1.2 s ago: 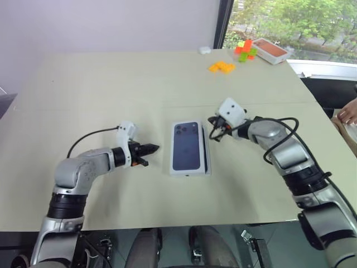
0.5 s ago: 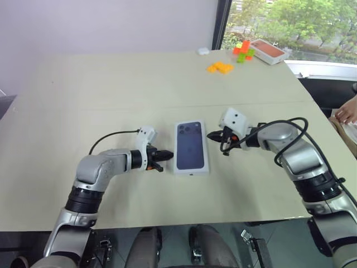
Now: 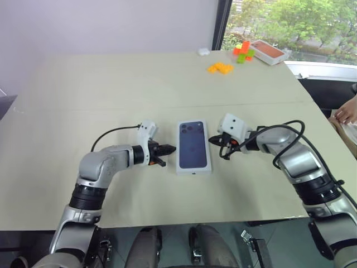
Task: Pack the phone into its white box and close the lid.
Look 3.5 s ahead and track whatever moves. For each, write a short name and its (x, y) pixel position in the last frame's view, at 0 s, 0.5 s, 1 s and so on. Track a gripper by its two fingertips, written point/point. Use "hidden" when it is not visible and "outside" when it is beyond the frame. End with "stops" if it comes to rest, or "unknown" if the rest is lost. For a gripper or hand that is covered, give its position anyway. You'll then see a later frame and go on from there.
left gripper: (176, 149)/(175, 147) (177, 147)/(176, 146) (177, 145)/(176, 144) (172, 123)/(170, 122) (183, 125)/(181, 124) (184, 142)/(182, 140) (173, 143)/(169, 140) (154, 131)/(141, 121)
right gripper: (208, 140)/(209, 139) (209, 140)/(210, 139) (209, 141)/(210, 140) (206, 120)/(208, 119) (201, 124)/(202, 122) (199, 142)/(201, 141) (198, 144)/(201, 140) (198, 128)/(204, 116)

